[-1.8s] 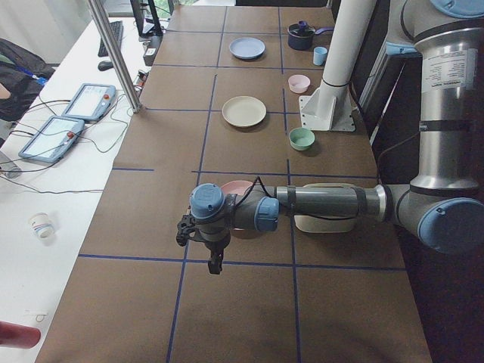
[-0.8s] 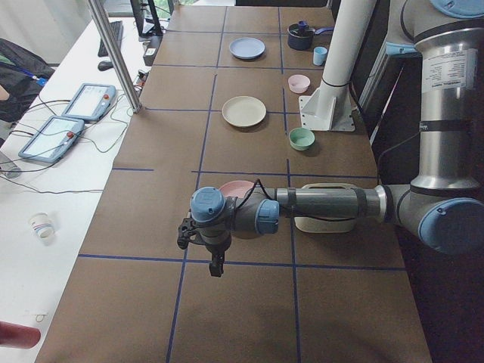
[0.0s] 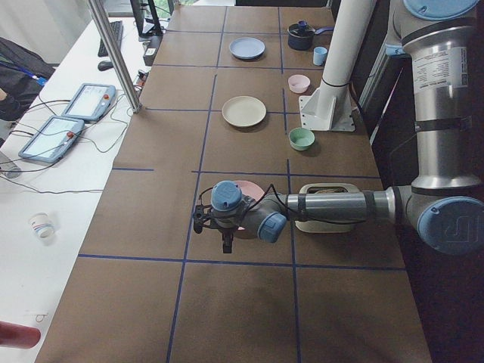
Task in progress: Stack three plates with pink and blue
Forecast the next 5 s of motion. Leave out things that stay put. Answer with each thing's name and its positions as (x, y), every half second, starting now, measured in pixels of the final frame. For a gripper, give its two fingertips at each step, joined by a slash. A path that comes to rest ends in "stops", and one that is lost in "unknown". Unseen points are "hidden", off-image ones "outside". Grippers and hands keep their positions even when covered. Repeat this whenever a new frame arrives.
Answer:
pink plate: (240, 205) (240, 205) (240, 205) (240, 204) (239, 200) (234, 188) (215, 150) (221, 126) (232, 105) (237, 106) (241, 110)
robot's left gripper: (228, 249)/(229, 225) (235, 240)/(234, 217) (239, 238)/(238, 217) (241, 237)/(240, 222) (243, 228)/(243, 226) (241, 219)/(241, 217) (220, 178)/(220, 177) (221, 135)/(221, 134) (240, 117)/(240, 116) (247, 118)/(247, 117) (249, 121)/(248, 117)

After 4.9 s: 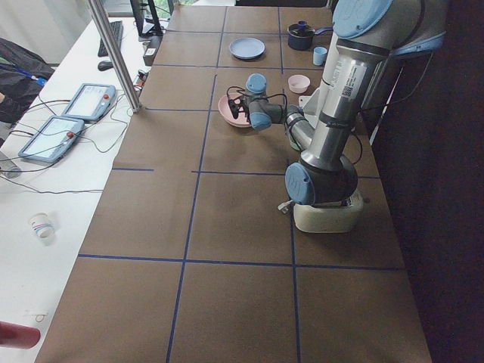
blue plate: (247, 48) (247, 48) (247, 48) (247, 48) (247, 48) (247, 48) (245, 48) (237, 42) (229, 44) (225, 64) (233, 78)
robot's left gripper: (248, 120)/(248, 118) (255, 119)/(249, 105) (261, 113)/(255, 98) (260, 115)/(256, 100) (256, 119)/(253, 104) (253, 122)/(250, 106) (252, 122)/(249, 106) (239, 128)/(238, 113) (223, 150)/(226, 134) (212, 181)/(218, 164) (204, 207)/(212, 187)
robot's right gripper: (237, 3)/outside (237, 14)/(237, 9) (241, 31)/(241, 26) (244, 37)/(245, 32) (246, 39)/(247, 34) (246, 40)/(247, 37) (246, 38)/(246, 38) (240, 30)/(241, 30) (226, 28)/(226, 28) (229, 49)/(229, 49) (241, 71)/(242, 70)

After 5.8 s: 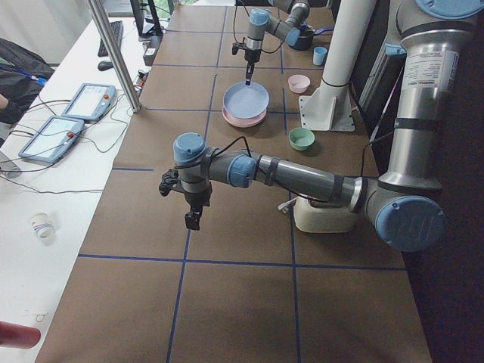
robot's left gripper: (197, 229)/(207, 207) (197, 229)/(207, 207) (197, 230)/(207, 208) (195, 255)/(205, 230) (200, 276)/(207, 248) (206, 278)/(211, 250) stops
robot's right gripper: (248, 84)/(248, 84) (246, 85)/(247, 85) (244, 84)/(246, 78) (234, 61)/(234, 52) (225, 37)/(223, 28) (229, 19)/(227, 12) (237, 4)/outside stops

